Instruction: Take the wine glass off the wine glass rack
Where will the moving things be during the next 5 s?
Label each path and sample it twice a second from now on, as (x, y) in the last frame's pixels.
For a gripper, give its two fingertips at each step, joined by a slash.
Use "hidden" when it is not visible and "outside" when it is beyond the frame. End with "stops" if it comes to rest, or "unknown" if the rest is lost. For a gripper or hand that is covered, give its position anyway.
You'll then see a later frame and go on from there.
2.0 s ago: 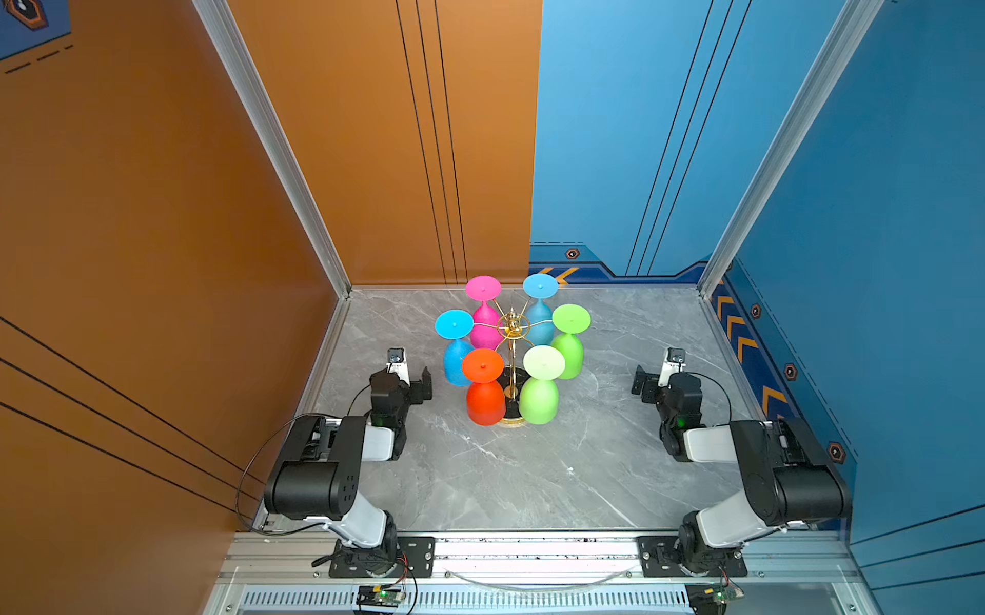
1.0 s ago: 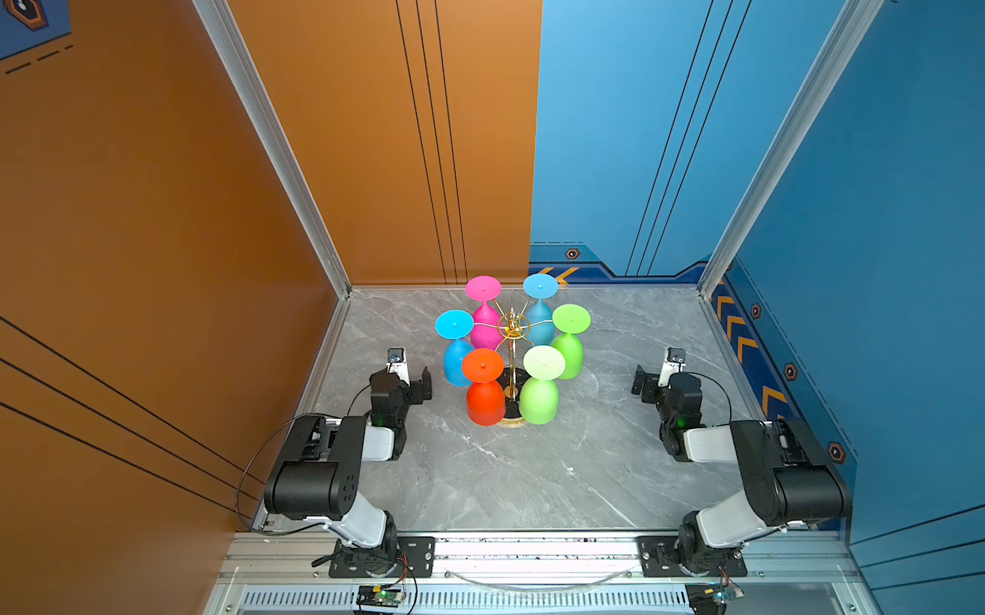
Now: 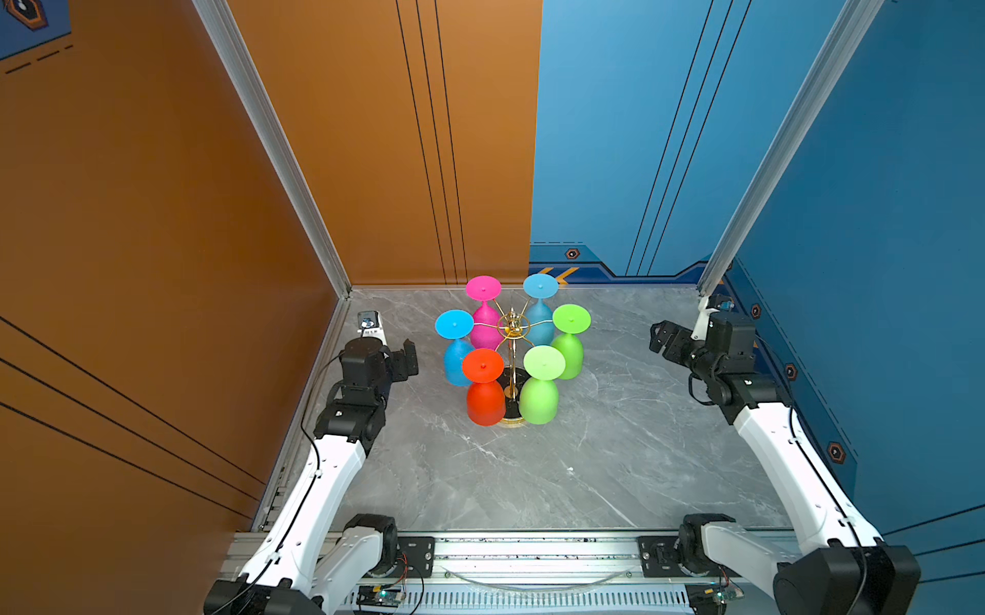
green plastic wine glass: (540, 387) (540, 387) (540, 387) (540, 387) (540, 387) (540, 387) (540, 387) (542, 380) (543, 373) (543, 367) (541, 365)
robot's left gripper: (363, 347)/(408, 342) (374, 356)/(420, 358) (397, 371)/(438, 377) (402, 384)/(442, 392) (405, 392)/(443, 399) stops
robot's right gripper: (653, 328)/(690, 342) (638, 342)/(665, 353) (617, 353)/(630, 362) (585, 362)/(595, 369) (561, 365)/(571, 370) (555, 361)/(561, 365) (556, 359)/(559, 362) (557, 358)/(558, 360) (557, 354)/(558, 355) (558, 347)/(558, 348) (557, 345)/(557, 345)

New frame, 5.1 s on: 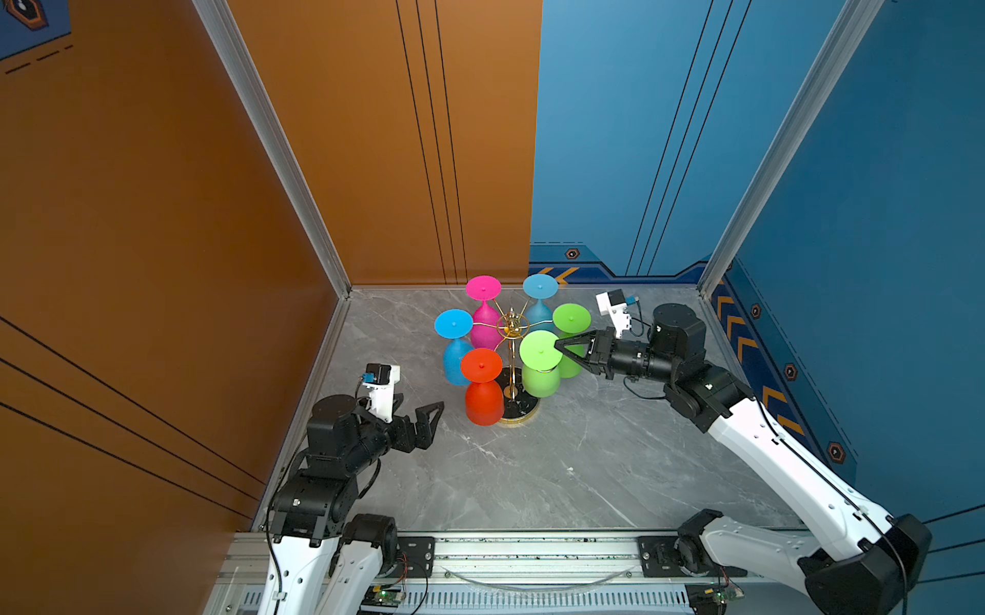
green plastic wine glass: (540, 364) (536, 362) (532, 364) (534, 372) (545, 387) (542, 410) (531, 427) (522, 427) (520, 430) (519, 427) (542, 450)
robot's left gripper: (405, 397)/(443, 405) (405, 397)/(443, 406) (405, 398)/(443, 406) (405, 399)/(443, 407) (418, 403)/(451, 410) (441, 427)/(461, 435) (464, 440)/(475, 447) (502, 443)/(510, 449) (513, 439)/(514, 440) (519, 444)/(520, 444) (538, 475)/(539, 476)
robot's right gripper: (556, 345)/(556, 345) (551, 341)/(552, 342) (543, 344)/(544, 345) (541, 355)/(542, 355) (558, 374)/(559, 374) (554, 406)/(554, 405) (537, 419)/(537, 419) (531, 421)/(531, 420) (530, 424)/(530, 424) (537, 427)/(539, 422) (567, 405)/(578, 401)

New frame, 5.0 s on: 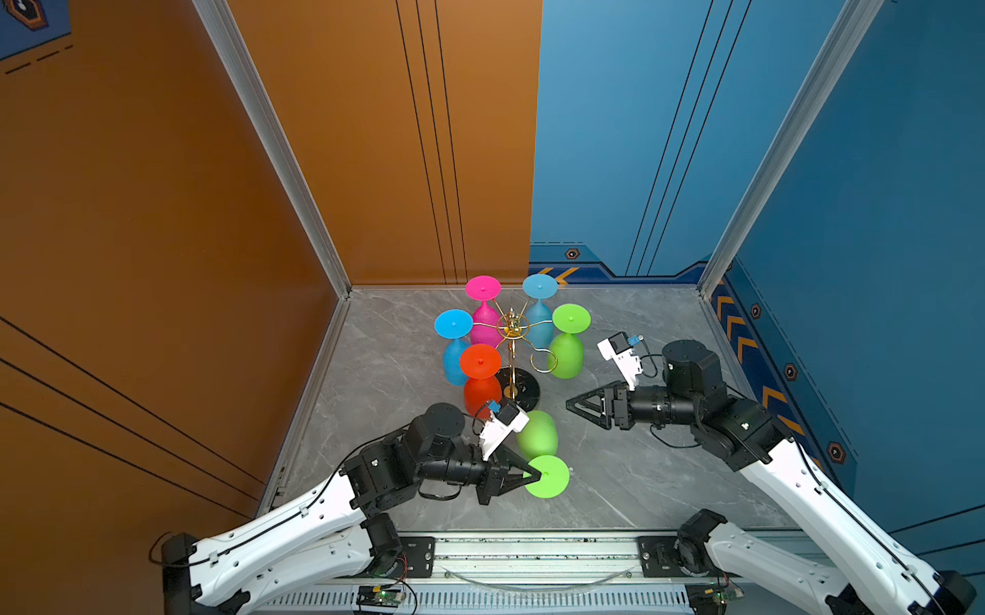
green plastic wine glass: (542, 450) (546, 439) (552, 427) (554, 421) (555, 424) (557, 427) (573, 427) (603, 411) (624, 376) (605, 330) (584, 304)
robot's left gripper: (538, 475)/(539, 476) (547, 488)/(547, 490) (542, 479)/(542, 481) (538, 470)/(538, 472) (530, 467)/(529, 468) (526, 466)/(525, 468) (532, 459)/(525, 480) (511, 444)/(526, 479) (446, 415)/(480, 438) (399, 407)/(442, 417) (388, 407)/(436, 411)
robot's right gripper: (567, 405)/(578, 401) (573, 404)/(589, 407) (573, 386)/(590, 391) (575, 384)/(587, 388) (574, 398)/(579, 399) (579, 404)/(580, 404) (591, 406)/(592, 406) (635, 392)/(636, 392) (651, 361)/(652, 361) (628, 313)/(629, 313) (603, 285)/(603, 285)

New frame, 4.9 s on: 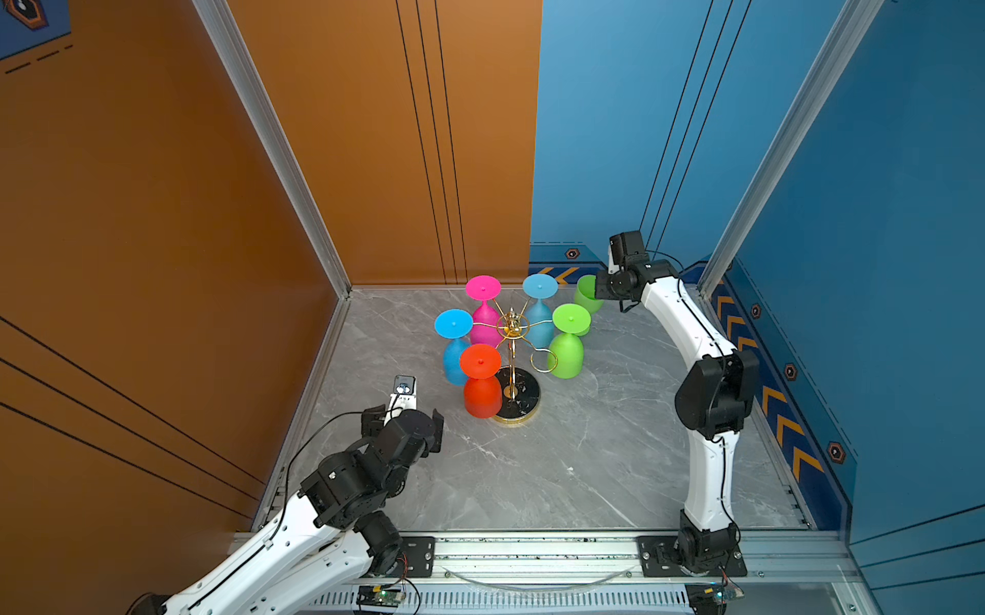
robot's right gripper: (607, 288)/(607, 288) (598, 283)/(599, 283) (591, 288)/(592, 288) (585, 288)/(596, 288) (582, 274)/(604, 276) (607, 271)/(628, 276) (592, 297)/(608, 305) (583, 308)/(593, 314) (580, 315)/(585, 318) (579, 314)/(580, 315) (574, 316)/(574, 317)

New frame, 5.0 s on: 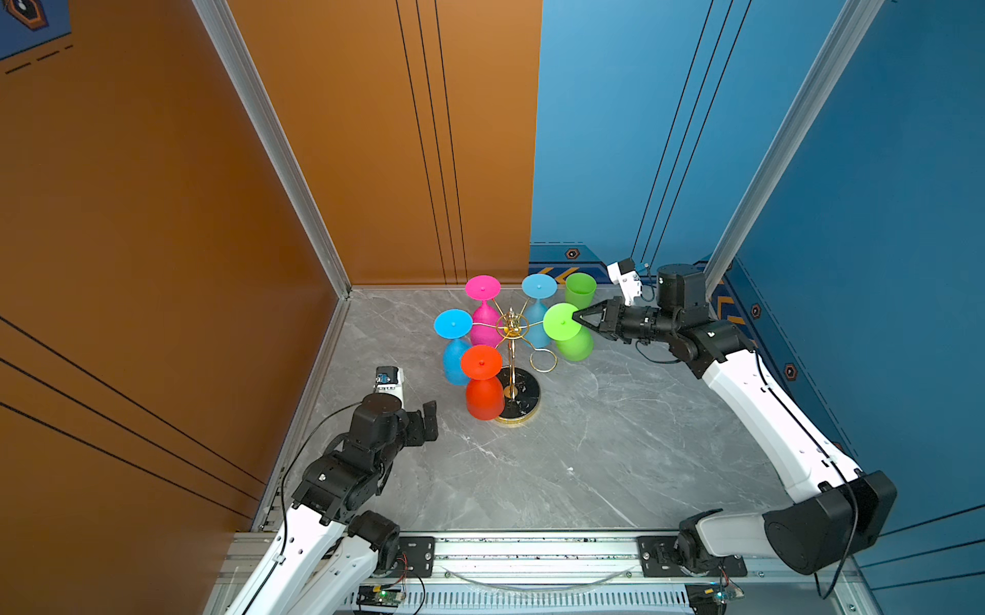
green plastic wine glass: (569, 334) (561, 331) (565, 334) (571, 337) (574, 362) (573, 395) (555, 425) (547, 442) stops
robot's left gripper: (391, 406)/(434, 404) (390, 405)/(434, 404) (392, 405)/(435, 405) (405, 406)/(447, 410) (433, 408)/(467, 417) (458, 431)/(481, 446) (503, 450)/(518, 470) (526, 450)/(537, 464) (536, 454)/(540, 460) (544, 462)/(545, 463) (552, 471)/(553, 473)
robot's right gripper: (574, 316)/(575, 317) (565, 313)/(566, 313) (559, 316)/(560, 317) (578, 322)/(578, 323) (587, 344)/(588, 345) (583, 387)/(583, 387) (561, 422)/(562, 421) (555, 443)/(555, 442) (557, 446)/(557, 445) (563, 452)/(563, 449) (578, 431)/(590, 417)

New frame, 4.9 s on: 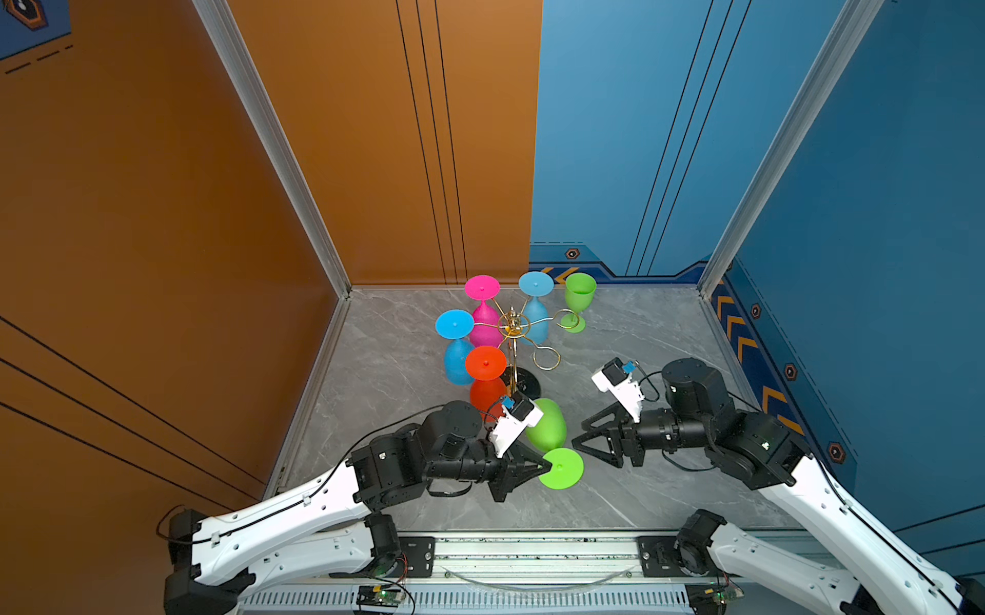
green plastic wine glass: (551, 440) (552, 443) (551, 430) (545, 419) (546, 417) (554, 417) (557, 414) (573, 406) (598, 393) (615, 368) (622, 333)
robot's left gripper: (549, 467)/(550, 468) (550, 492)/(551, 494) (536, 481)/(536, 483) (522, 466)/(522, 468) (518, 460)/(517, 461) (521, 456)/(521, 457) (523, 448)/(519, 458) (518, 439)/(523, 468) (458, 405)/(493, 437) (408, 398)/(451, 415) (382, 398)/(426, 401)
robot's right gripper: (573, 443)/(582, 427) (585, 399)/(605, 398) (582, 381)/(601, 383) (569, 385)/(584, 384) (564, 394)/(574, 393) (567, 395)/(570, 395) (571, 397)/(572, 396) (593, 388)/(593, 388) (622, 380)/(623, 380) (636, 357)/(637, 357) (639, 318)/(640, 318)

